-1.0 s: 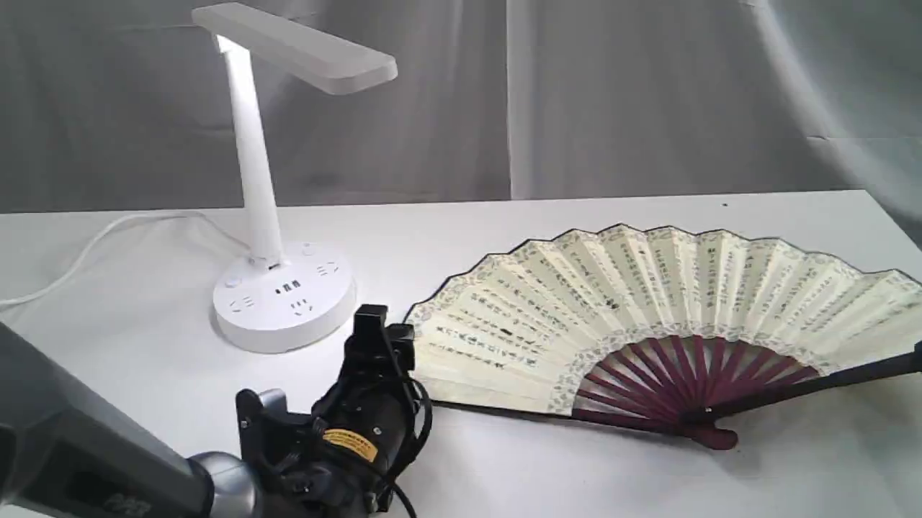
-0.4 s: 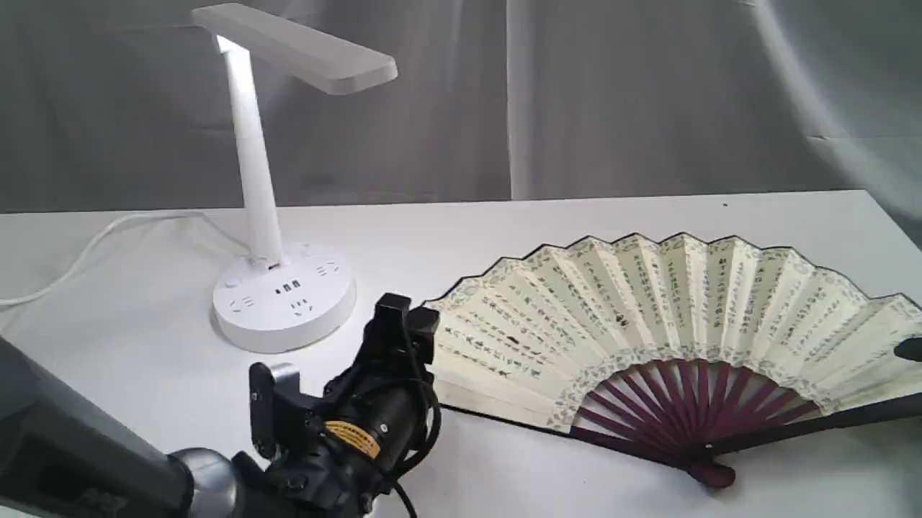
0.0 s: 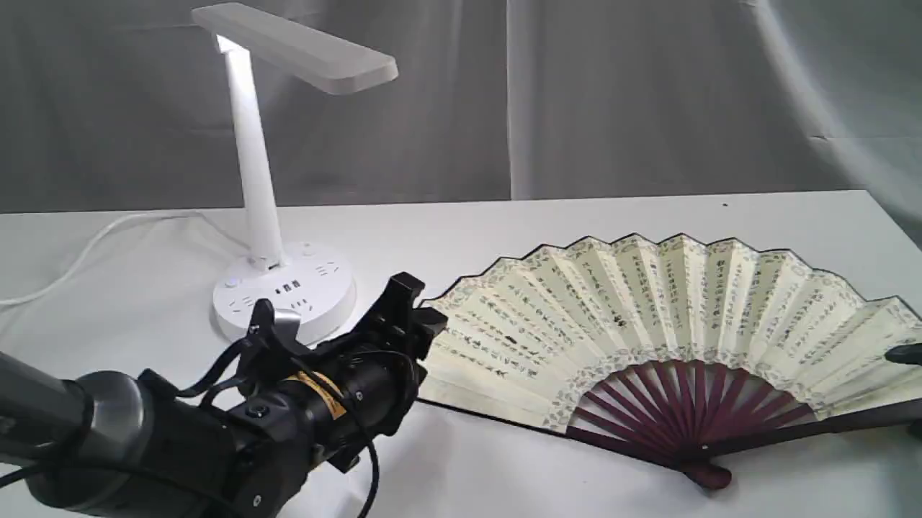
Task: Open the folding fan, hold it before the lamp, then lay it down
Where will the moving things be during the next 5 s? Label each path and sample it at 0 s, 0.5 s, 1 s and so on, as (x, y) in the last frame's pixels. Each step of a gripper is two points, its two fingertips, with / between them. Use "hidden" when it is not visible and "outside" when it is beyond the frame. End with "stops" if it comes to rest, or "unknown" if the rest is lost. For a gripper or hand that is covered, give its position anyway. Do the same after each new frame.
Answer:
robot's left gripper: (424, 367)/(441, 315) (416, 399)/(452, 355) (381, 406)/(409, 394) (266, 391)/(280, 391) (188, 469)/(188, 469) (53, 464)/(53, 464) (26, 448)/(27, 448) (25, 442)/(25, 442) outside outside outside
robot's right gripper: (895, 352)/(918, 422) (916, 328)/outside (871, 322)/(917, 381) (817, 366)/(871, 397) (803, 410)/(845, 417) (818, 426)/(856, 428) (869, 428)/(871, 428) (893, 440)/(893, 440) outside outside outside

